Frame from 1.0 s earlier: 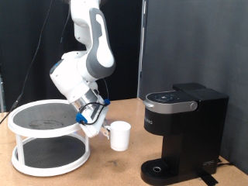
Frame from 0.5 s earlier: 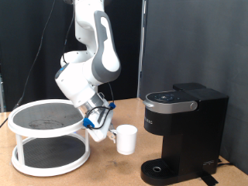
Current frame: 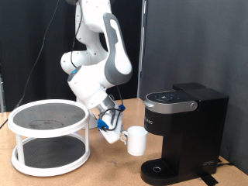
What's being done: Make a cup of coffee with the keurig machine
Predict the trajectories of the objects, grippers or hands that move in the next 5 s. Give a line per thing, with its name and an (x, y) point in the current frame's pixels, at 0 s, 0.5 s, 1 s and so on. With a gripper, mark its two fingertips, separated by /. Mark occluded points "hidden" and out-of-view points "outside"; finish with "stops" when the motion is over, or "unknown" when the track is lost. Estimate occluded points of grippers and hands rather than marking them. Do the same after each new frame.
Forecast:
white mug: (136, 141) (144, 148) (149, 152) (154, 155) (154, 159) stops
gripper: (125, 137)/(125, 137) (134, 143)/(134, 143) (140, 149)/(140, 149) (143, 151)/(143, 151) (138, 145)/(139, 151) (127, 132)/(130, 144) (133, 116)/(139, 127) (135, 98)/(143, 107) (134, 84)/(142, 93) (136, 65)/(145, 72) (137, 55)/(146, 60)

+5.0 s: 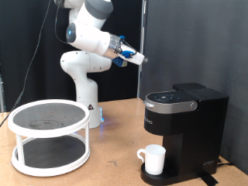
gripper: (137, 55)/(146, 60) (139, 54)/(149, 55) (135, 54)/(147, 55) (138, 49)/(152, 51) (146, 48)/(160, 50) (155, 54)/(170, 57) (161, 63)/(178, 68) (155, 70)/(172, 77) (160, 82)/(166, 85) (162, 91)/(162, 91) (162, 96)/(162, 96)

